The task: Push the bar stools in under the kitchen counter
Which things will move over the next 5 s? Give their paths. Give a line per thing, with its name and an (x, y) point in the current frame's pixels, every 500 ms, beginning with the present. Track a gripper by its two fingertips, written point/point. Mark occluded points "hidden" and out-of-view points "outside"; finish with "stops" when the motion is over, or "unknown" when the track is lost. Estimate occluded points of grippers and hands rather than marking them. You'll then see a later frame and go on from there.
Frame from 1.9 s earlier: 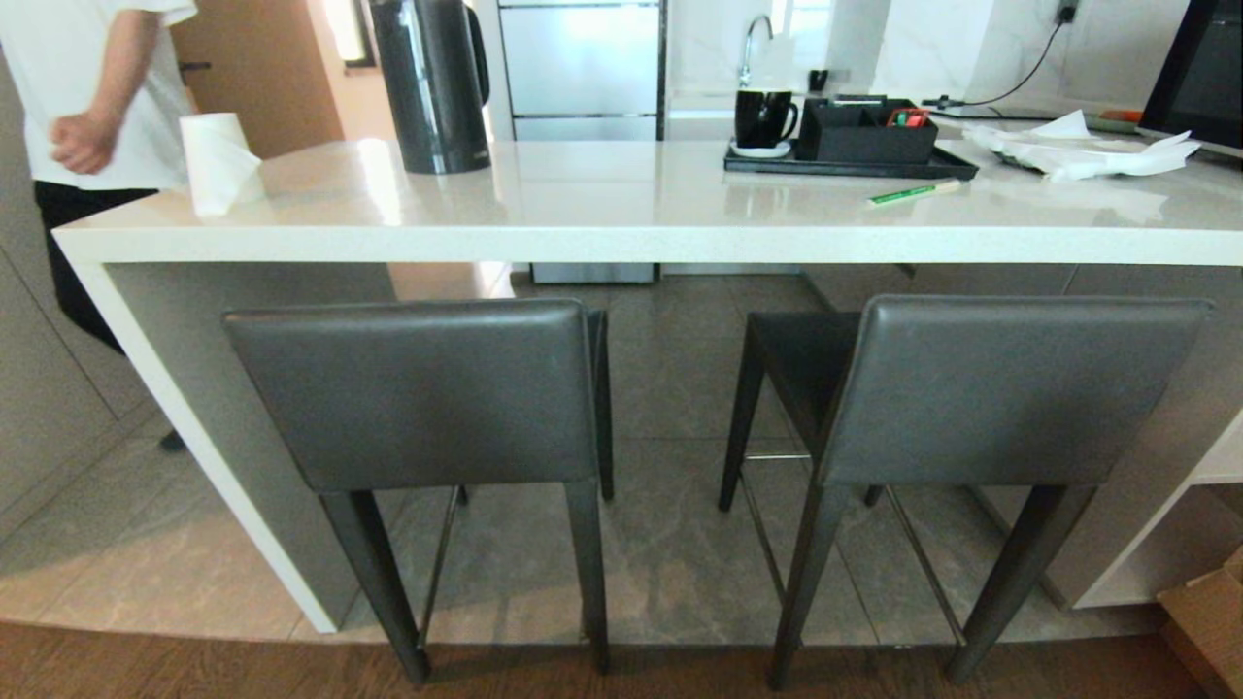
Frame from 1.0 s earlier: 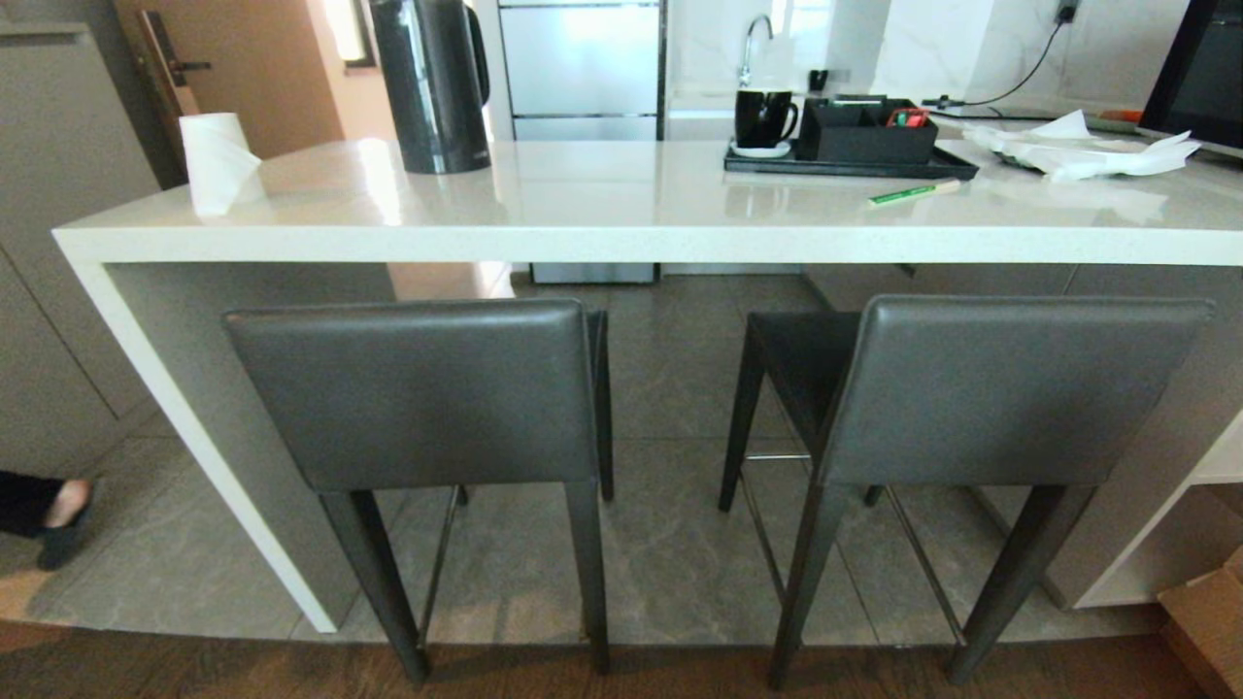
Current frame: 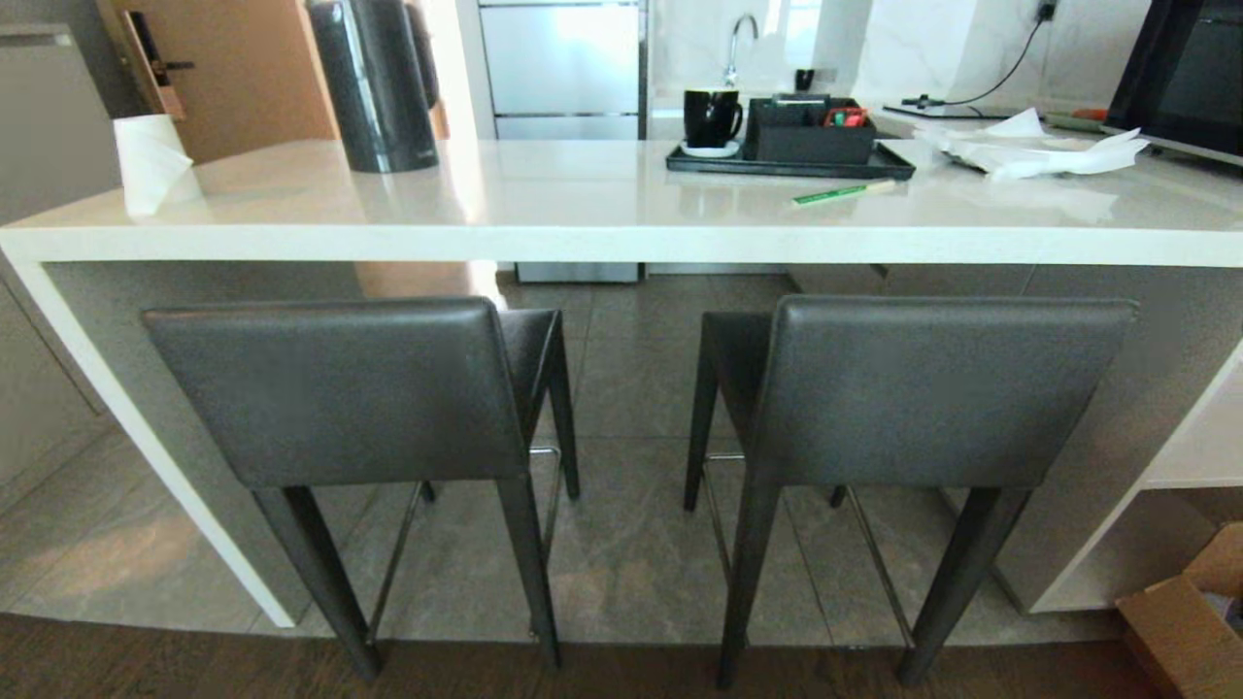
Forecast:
dark grey leather bar stool: (901, 433) (834, 433) (763, 433) (685, 434) (649, 443) (654, 470) (660, 500) (664, 514) stops

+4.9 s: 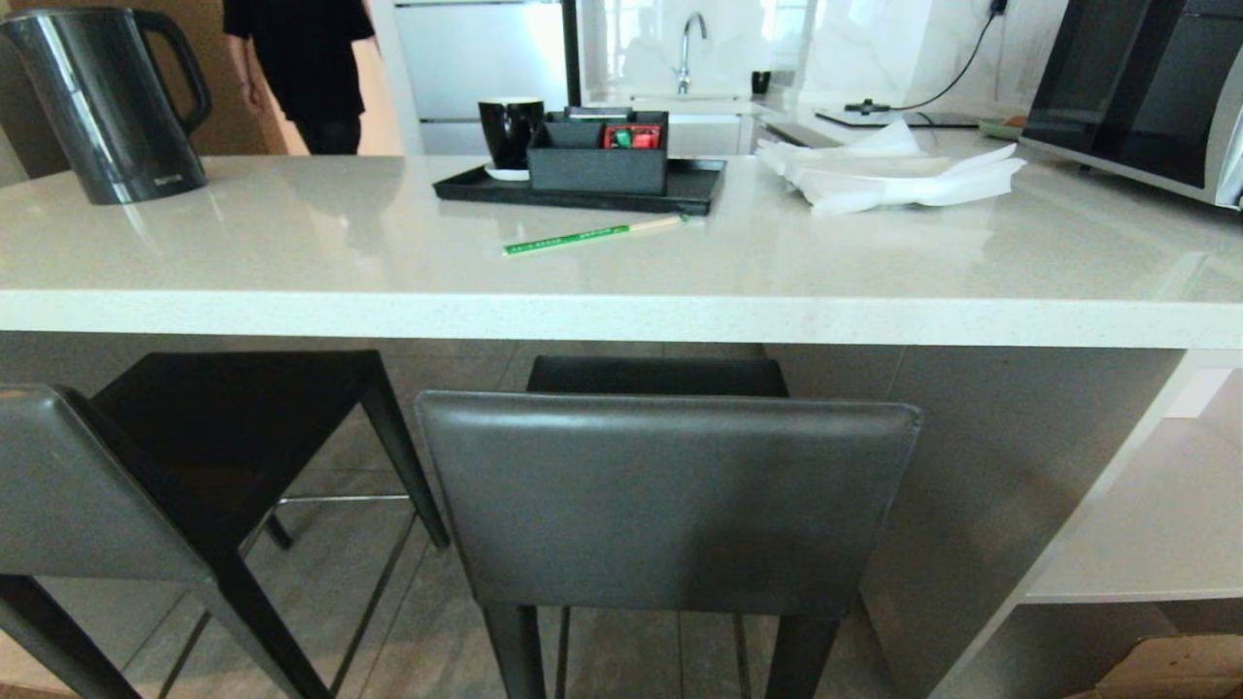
robot's left gripper: outside outside outside outside outside (156, 605)/outside (282, 537)/(333, 611) (328, 486)/(387, 530) (383, 465)/(444, 516) (416, 460)/(476, 505) (454, 456)/(511, 502)
robot's right gripper: outside outside outside outside outside (1204, 666)/(1204, 661) (1048, 554)/(1048, 551) (956, 489)/(956, 487) (906, 482)/(906, 480) (869, 481)/(870, 479) (843, 486)/(843, 483)

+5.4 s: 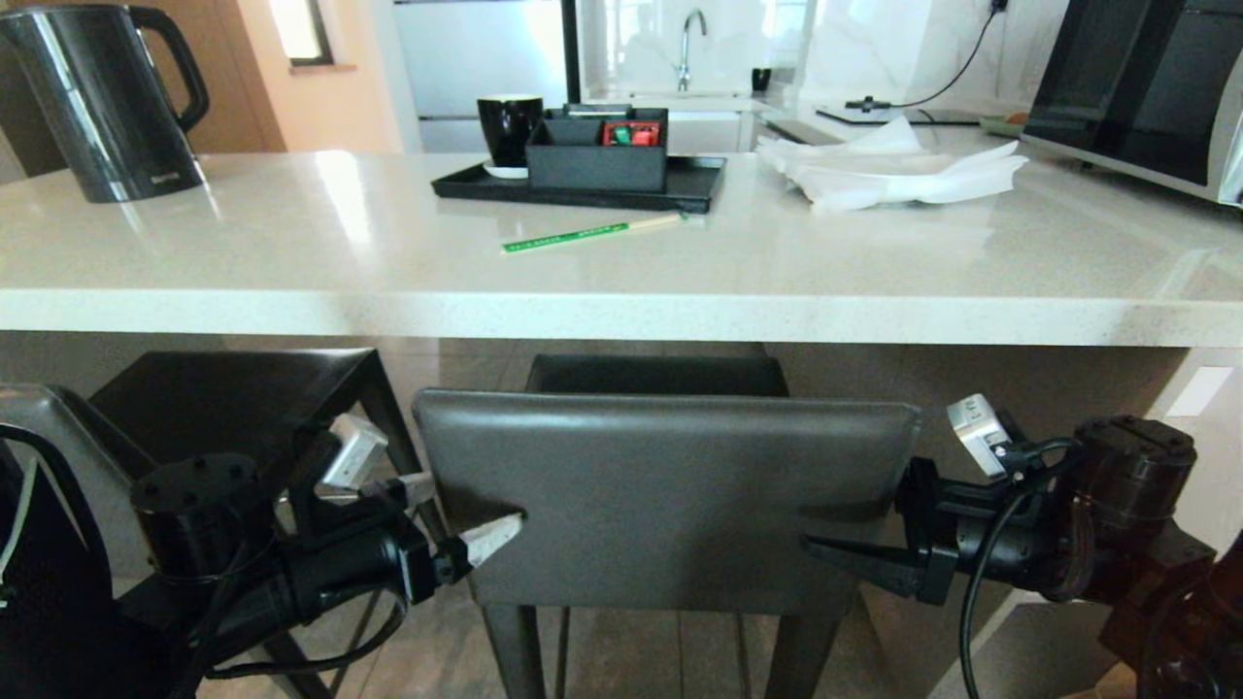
dark grey leather bar stool: (664, 515) (655, 517) (645, 520) (643, 518) (641, 515) (639, 518) (641, 520) (647, 524) (653, 529) (663, 532) (684, 534)
robot's left gripper: (475, 462)/(531, 511) (470, 459)/(528, 507) (484, 466)/(543, 520) (487, 466)/(548, 524) (476, 477)/(541, 533) (479, 480)/(544, 536) (480, 479)/(545, 535) (484, 480)/(548, 538) (489, 481)/(554, 541) (505, 487)/(572, 551) (527, 484)/(599, 548)
robot's right gripper: (814, 491)/(815, 489) (786, 526)/(785, 523) (780, 495)/(780, 492) (777, 494)/(778, 492) (781, 501)/(781, 499) (782, 506)/(783, 503) (784, 501)/(784, 498) (788, 509)/(788, 507) (793, 516)/(793, 513) (804, 518)/(804, 515) (818, 522)/(818, 519)

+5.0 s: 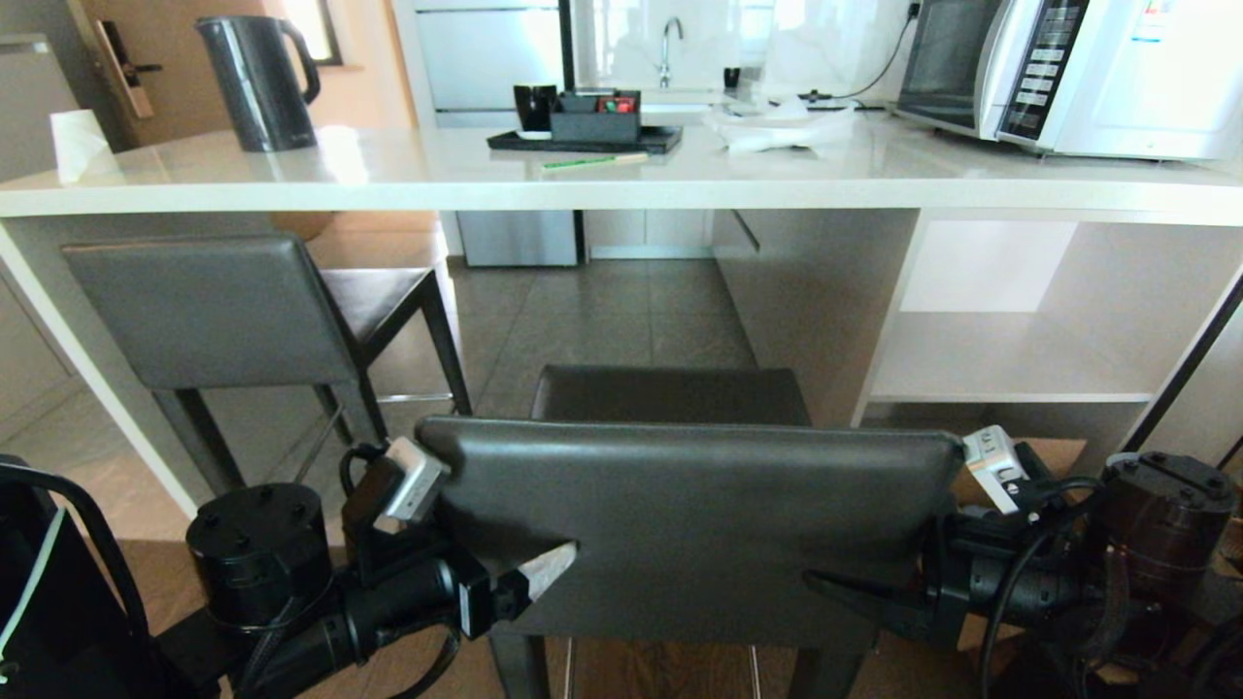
robot's left gripper: (527, 484)/(599, 548) (497, 472)/(569, 527) (460, 481)/(534, 533) (379, 467)/(458, 511) (220, 395)/(307, 446) outside/(40, 404) outside outside outside outside outside
robot's right gripper: (818, 522)/(818, 519) (826, 510)/(827, 507) (874, 490)/(875, 488) (948, 521)/(948, 518) (1078, 498)/(1076, 494) outside outside stops

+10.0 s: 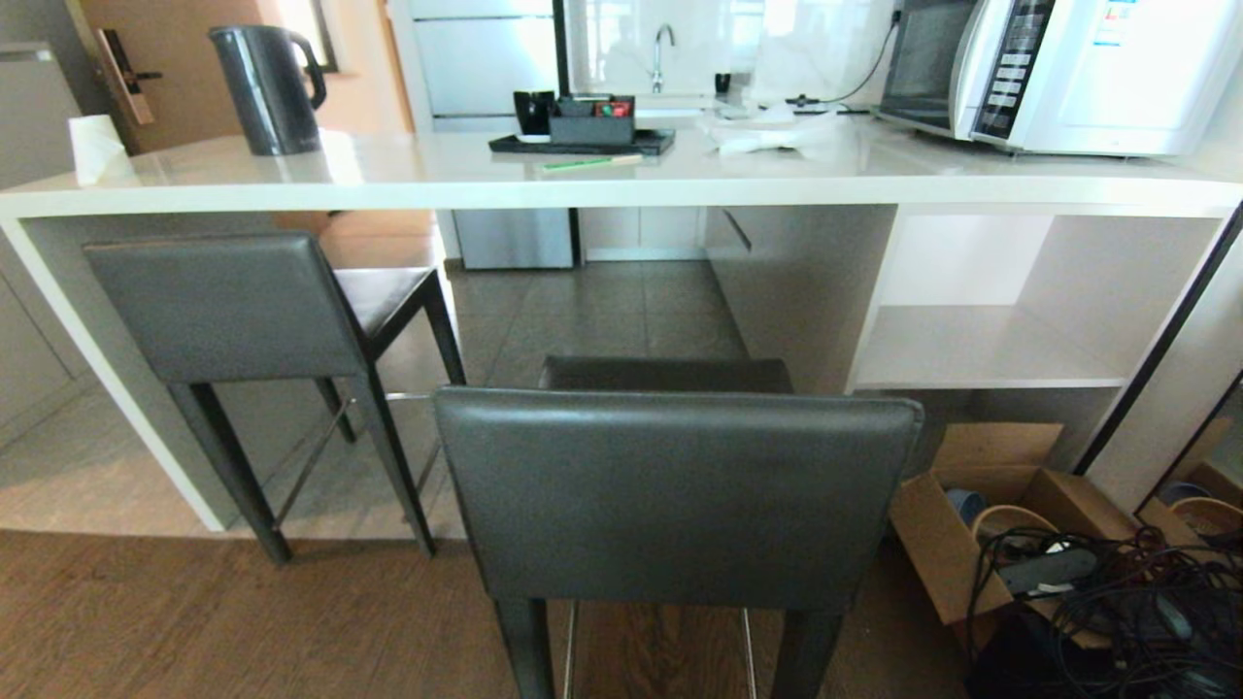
dark grey leather bar stool: (672, 515) (777, 514) (875, 512) (952, 508) (992, 506) (1033, 503) (1066, 500) (1095, 495) (1112, 508) (1131, 529) (1150, 557)

